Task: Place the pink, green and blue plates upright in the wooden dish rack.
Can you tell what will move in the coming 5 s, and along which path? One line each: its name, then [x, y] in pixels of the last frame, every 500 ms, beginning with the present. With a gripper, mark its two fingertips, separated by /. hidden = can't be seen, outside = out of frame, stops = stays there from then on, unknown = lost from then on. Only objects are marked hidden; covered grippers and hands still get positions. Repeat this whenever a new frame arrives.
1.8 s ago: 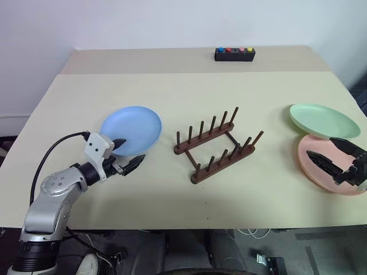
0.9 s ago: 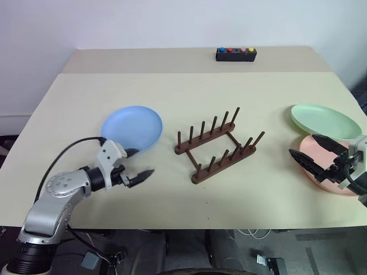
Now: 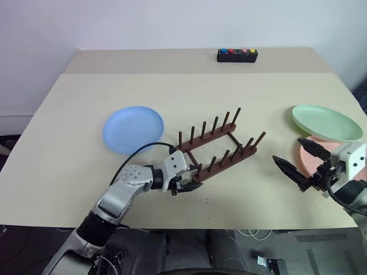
wooden dish rack: [217, 148] [231, 145] [243, 144] [247, 146] [247, 146] [247, 146] [245, 141] [243, 132] [241, 127] stops
left gripper: [197, 167]/[203, 184] [204, 162]/[208, 174] [210, 159]/[213, 169] [209, 156]/[212, 172] [202, 164]/[204, 178] [207, 174]/[208, 177] [214, 166]/[215, 168] [214, 155]/[216, 157] [210, 149]/[212, 151] [204, 157]/[205, 159] [203, 163]/[204, 165]
right gripper: [272, 156]/[298, 139] [279, 161]/[304, 144] [283, 165]/[309, 149] [286, 167]/[313, 152] [289, 175]/[304, 166] [282, 176]/[284, 174] [273, 168]/[275, 165] [267, 157]/[270, 155] [268, 156]/[272, 153] [290, 171]/[305, 161] [307, 177]/[318, 169]

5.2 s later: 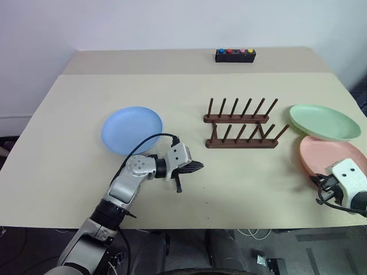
pink plate: [337, 162] [338, 147] [334, 104] [298, 63] [286, 66] [287, 75] [289, 83] [290, 90] [289, 97] [287, 107] [282, 105]
left gripper: [203, 164]/[204, 166] [204, 165]/[206, 167] [205, 164]/[206, 166] [203, 156]/[203, 159] [201, 153]/[202, 155] [200, 153]/[201, 155] [200, 153]/[200, 155] [200, 154]/[201, 156] [200, 155]/[201, 157] [200, 155]/[201, 157] [197, 156]/[198, 158]
right gripper: [310, 177]/[315, 174] [318, 167]/[324, 164] [320, 127]/[330, 124] [297, 75]/[304, 73] [290, 71]/[296, 70] [292, 77]/[298, 76] [297, 81]/[302, 80] [300, 85]/[305, 85] [302, 91]/[306, 90] [309, 90]/[314, 90] [314, 147]/[339, 134]

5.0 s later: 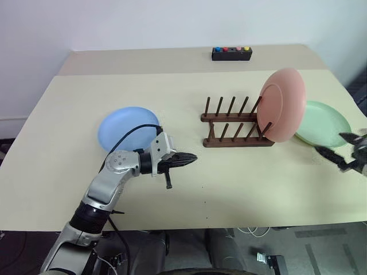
pink plate: [282, 105] [281, 105] [281, 105] [280, 105] [282, 105] [285, 106] [285, 106] [286, 106] [294, 109] [300, 111] [300, 111]
green plate: [319, 124] [336, 90] [352, 55] [364, 11] [283, 41] [249, 74] [259, 70] [260, 82] [256, 94] [254, 102] [254, 102]
left gripper: [197, 156]/[198, 158] [197, 156]/[198, 158] [197, 156]/[198, 158] [197, 156]/[198, 158] [195, 154]/[195, 156] [193, 154]/[193, 156] [192, 154]/[193, 156] [192, 154]/[193, 156] [192, 154]/[193, 156] [192, 154]/[193, 156] [175, 137]/[183, 143]
right gripper: [314, 147]/[339, 134] [328, 116]/[347, 107] [343, 85]/[355, 80] [344, 44]/[356, 40] [278, 67]/[286, 65] [252, 87]/[257, 86] [262, 82]/[267, 81] [261, 90]/[267, 89] [259, 100]/[267, 99] [259, 103]/[271, 98] [263, 102]/[282, 85]

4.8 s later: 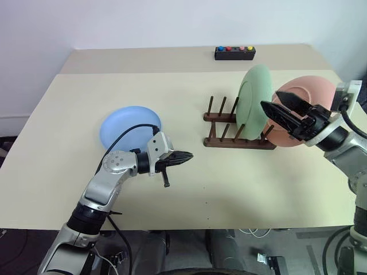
blue plate: [131, 130] [131, 130] [131, 130] [131, 129] [149, 105] [188, 59] [217, 57] [222, 58] [223, 31] [221, 41] [219, 61]
left gripper: [192, 154]/[193, 156] [151, 111]/[167, 124] [106, 111]/[124, 117] [105, 123]/[111, 124] [120, 97]/[123, 99] [149, 53]/[151, 55] [175, 46]/[178, 48] [170, 35]/[179, 32] [117, 63]/[140, 61] [131, 92]/[154, 99] [165, 119]/[183, 136]
right gripper: [260, 102]/[276, 92] [268, 102]/[291, 75] [244, 152]/[256, 115] [233, 167]/[240, 129] [232, 151]/[242, 113] [222, 123]/[234, 86] [213, 112]/[217, 94] [211, 109]/[211, 102] [206, 85]/[207, 81] [210, 74]/[213, 72] [216, 68]/[222, 67]

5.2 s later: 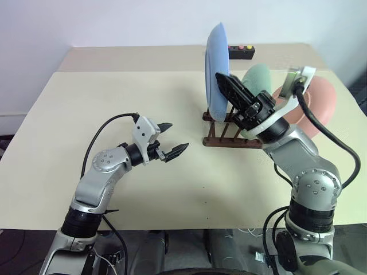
pink plate: [300, 111] [300, 111] [300, 111] [300, 111] [300, 111] [300, 111] [300, 111] [300, 111] [300, 111] [290, 108] [287, 108]
blue plate: [217, 72] [222, 77] [225, 82] [224, 91] [224, 98] [224, 105] stops
left gripper: [173, 124]/[189, 143] [173, 126]/[189, 145] [173, 126]/[189, 146] [173, 125]/[189, 145] [172, 125]/[188, 145] [171, 125]/[188, 144] [171, 125]/[188, 144] [175, 129]/[190, 150] [181, 135]/[194, 159] [183, 136]/[196, 161] [185, 136]/[197, 162]
right gripper: [216, 73]/[222, 73] [221, 75]/[227, 75] [224, 77]/[229, 78] [224, 84]/[229, 84] [223, 89]/[229, 90] [235, 88]/[246, 87] [273, 73]/[285, 66] [313, 82]/[318, 79] [327, 102]/[330, 100] [310, 103]/[313, 101] [310, 107]/[312, 104]

